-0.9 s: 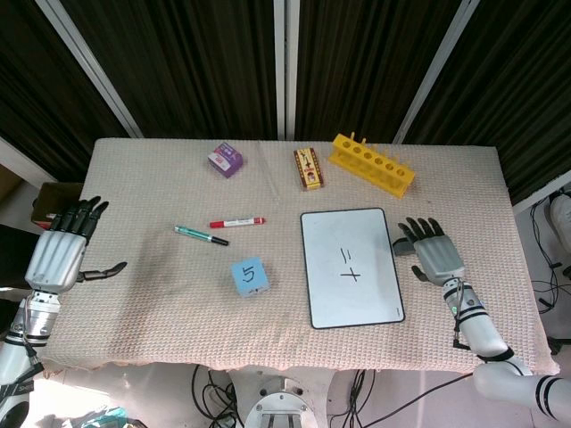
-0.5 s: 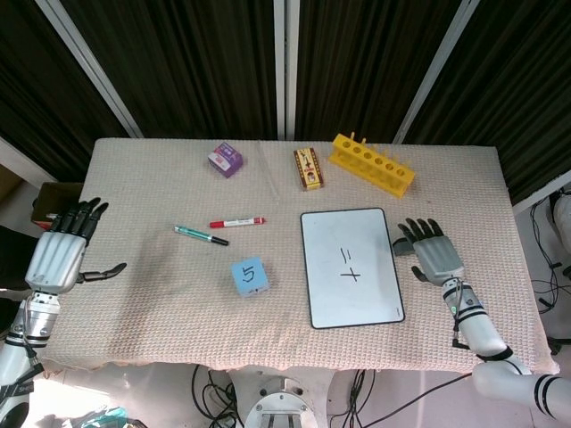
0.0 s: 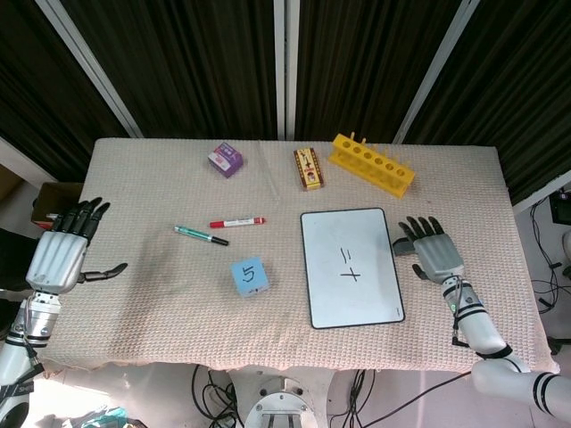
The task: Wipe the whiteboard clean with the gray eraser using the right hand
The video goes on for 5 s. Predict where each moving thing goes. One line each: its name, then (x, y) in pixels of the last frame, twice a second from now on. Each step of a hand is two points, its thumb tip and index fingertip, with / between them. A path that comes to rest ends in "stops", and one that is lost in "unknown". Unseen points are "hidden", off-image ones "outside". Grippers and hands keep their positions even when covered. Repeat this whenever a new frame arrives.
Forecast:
gray eraser: (409, 245) (409, 244) (406, 233) (405, 229) (405, 228) (403, 227) (380, 245) (362, 279) (347, 277) (336, 244) (335, 235)
left robot hand: (127, 264)/(110, 203) (121, 267)/(103, 207) (116, 268)/(97, 209) (114, 272)/(93, 212) (114, 274)/(95, 215) (114, 275)/(96, 216) (110, 278)/(91, 219) (105, 279)/(84, 220) (97, 281)/(77, 222) (90, 281)/(69, 223) (88, 282)/(66, 223)
right robot hand: (414, 265)/(399, 222) (418, 251)/(404, 210) (414, 246)/(400, 208) (411, 242)/(398, 205) (409, 239)/(398, 209) (406, 237)/(397, 214) (386, 255)/(376, 233) (370, 287)/(355, 266) (355, 285)/(339, 266) (343, 252)/(329, 232) (340, 243)/(327, 222)

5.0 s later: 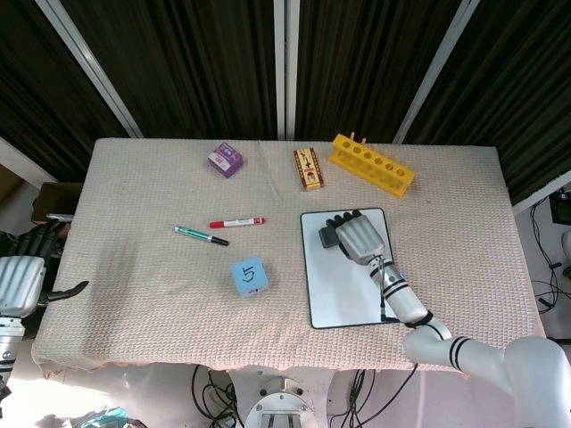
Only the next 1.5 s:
gray eraser: (335, 235) (380, 244) (420, 255) (419, 257)
left robot hand: (88, 282)/(66, 223) (93, 284)/(72, 224) (101, 284)/(82, 225) (100, 284)/(81, 225)
right robot hand: (340, 243)/(327, 222) (387, 254)/(375, 232) (426, 268)/(416, 240) (426, 276)/(411, 231)

